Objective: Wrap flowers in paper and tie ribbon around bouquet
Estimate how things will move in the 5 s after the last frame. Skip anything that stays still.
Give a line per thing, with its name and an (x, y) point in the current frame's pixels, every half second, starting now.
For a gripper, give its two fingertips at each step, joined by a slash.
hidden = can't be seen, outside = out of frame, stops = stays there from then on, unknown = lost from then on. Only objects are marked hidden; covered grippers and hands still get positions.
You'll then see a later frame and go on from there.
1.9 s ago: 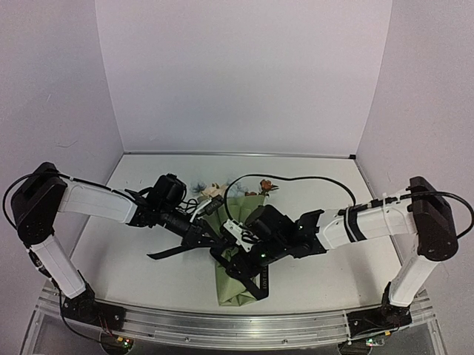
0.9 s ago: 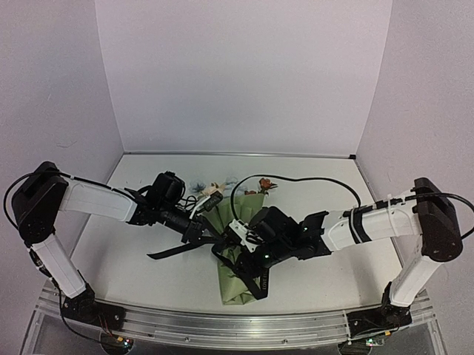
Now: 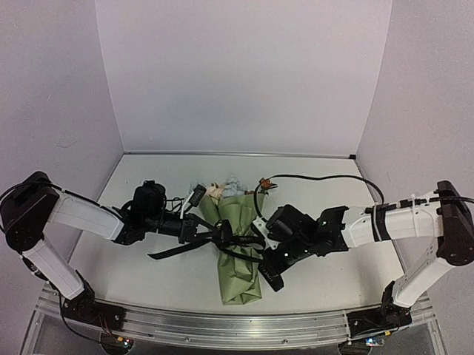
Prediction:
left gripper: (220, 232)/(219, 236) (221, 245)/(220, 249) (221, 260)/(221, 263) (224, 245)/(223, 248) (228, 220)/(226, 223) (231, 219)/(229, 222) (235, 227)/(232, 230) (238, 236)/(235, 239) stops
right gripper: (260, 263)/(264, 268) (270, 257)/(274, 262) (281, 250)/(286, 255) (285, 248)/(289, 253) (285, 248)/(289, 254) (280, 250)/(285, 255) (273, 252)/(278, 257) (266, 254)/(271, 259) (266, 255)/(270, 260) (269, 254)/(273, 259) (270, 255)/(275, 259)

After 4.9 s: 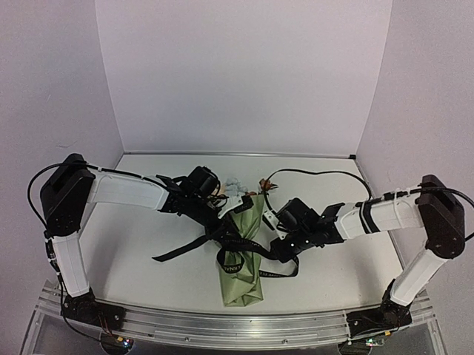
black printed ribbon: (233, 253) (231, 252) (232, 252) (232, 253) (232, 254) (232, 254) (229, 252) (225, 250) (221, 248) stops
left gripper: (241, 237)/(238, 241) (241, 229)/(238, 232) (241, 227)/(239, 230) (245, 234)/(241, 237) (247, 238)/(243, 242) (247, 239)/(244, 242) (246, 235)/(243, 239) (245, 230)/(242, 234) stops
right gripper: (271, 254)/(276, 258) (266, 258)/(271, 264) (270, 255)/(276, 262) (274, 255)/(280, 262) (272, 256)/(278, 263) (270, 254)/(276, 261) (262, 247)/(267, 254) (252, 239)/(256, 245) (243, 232)/(246, 237) (241, 230)/(243, 234) (238, 227)/(241, 231)

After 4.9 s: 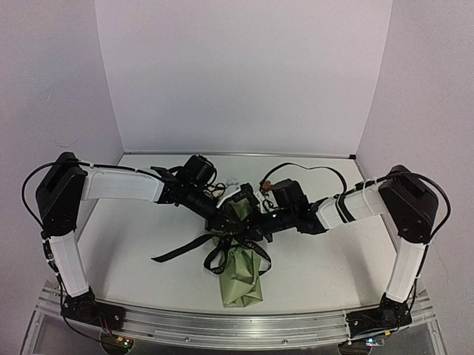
left gripper: (244, 226)/(241, 230) (244, 230)/(241, 234) (246, 227)/(243, 231) (250, 220)/(247, 223) (245, 219)/(242, 222) (233, 197)/(232, 200) (224, 206)/(222, 209) (233, 215)/(226, 222) (234, 218)/(228, 225) stops
right gripper: (238, 227)/(241, 231) (237, 225)/(240, 229) (237, 221)/(239, 225) (235, 222)/(237, 226) (234, 221)/(236, 225) stops

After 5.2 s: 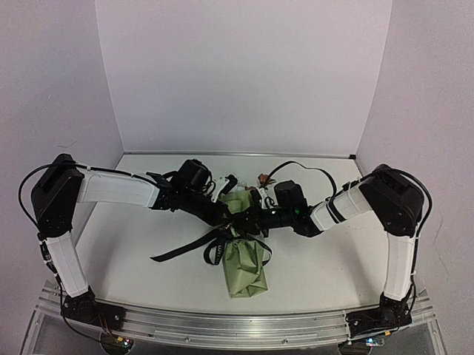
right gripper: (232, 220)/(234, 224) (243, 221)/(246, 228) (250, 219)/(254, 228) (247, 218)/(254, 229) (242, 220)/(251, 228) (246, 222)/(252, 229) (249, 221)/(254, 228) (242, 213)/(251, 220) (236, 224)/(244, 232) (229, 236)/(237, 244) (227, 240)/(235, 249)

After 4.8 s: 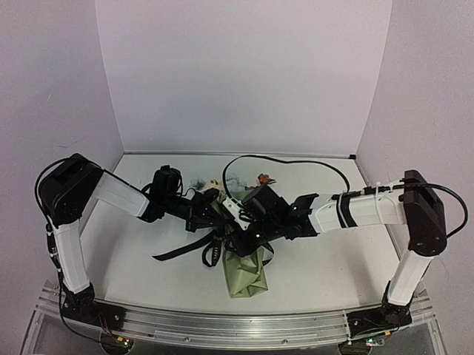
green paper-wrapped flower bouquet: (239, 231) (239, 231) (239, 231) (239, 230) (238, 229) (240, 230) (244, 229) (248, 228) stops
left gripper: (228, 221)/(225, 225) (231, 225)/(227, 230) (234, 229)/(229, 234) (231, 232)/(227, 236) (226, 234)/(223, 237) (227, 233)/(224, 237) (229, 233)/(226, 237) (231, 234)/(228, 238) (233, 235)/(229, 239) (231, 238)/(227, 241) (229, 242)/(224, 246)
right gripper: (225, 243)/(233, 251) (229, 237)/(237, 246) (233, 232)/(240, 240) (237, 236)/(244, 244) (241, 242)/(248, 252) (256, 258)/(262, 267) (255, 253)/(261, 261) (252, 244)/(258, 252) (244, 239)/(252, 248) (232, 246)/(243, 258) (229, 251)/(241, 264)

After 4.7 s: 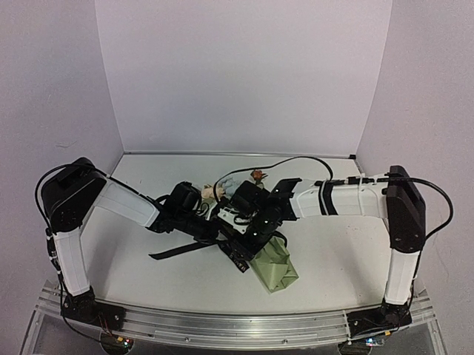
green paper-wrapped flower bouquet: (250, 227) (250, 227) (259, 230) (259, 230) (259, 230) (259, 230) (259, 230) (259, 230) (262, 229) (251, 236) (248, 237)
black printed ribbon: (221, 246) (221, 246) (224, 246) (224, 246) (226, 246) (230, 246) (235, 247) (244, 251) (249, 248) (233, 252) (232, 251)
left gripper: (230, 239)/(226, 243) (228, 244)/(223, 248) (230, 234)/(228, 239) (230, 235)/(228, 239) (231, 236)/(228, 239) (233, 234)/(230, 237) (234, 234)/(232, 237) (240, 235)/(237, 238) (242, 236)/(240, 239) (223, 233)/(221, 236) (221, 236)/(219, 239)
right gripper: (230, 247)/(242, 260) (227, 254)/(241, 268) (238, 263)/(248, 274) (238, 263)/(249, 275) (240, 261)/(249, 272) (244, 255)/(250, 262) (254, 245)/(260, 252) (276, 240)/(282, 246) (282, 244)/(287, 250) (239, 248)/(243, 254) (248, 244)/(251, 250)

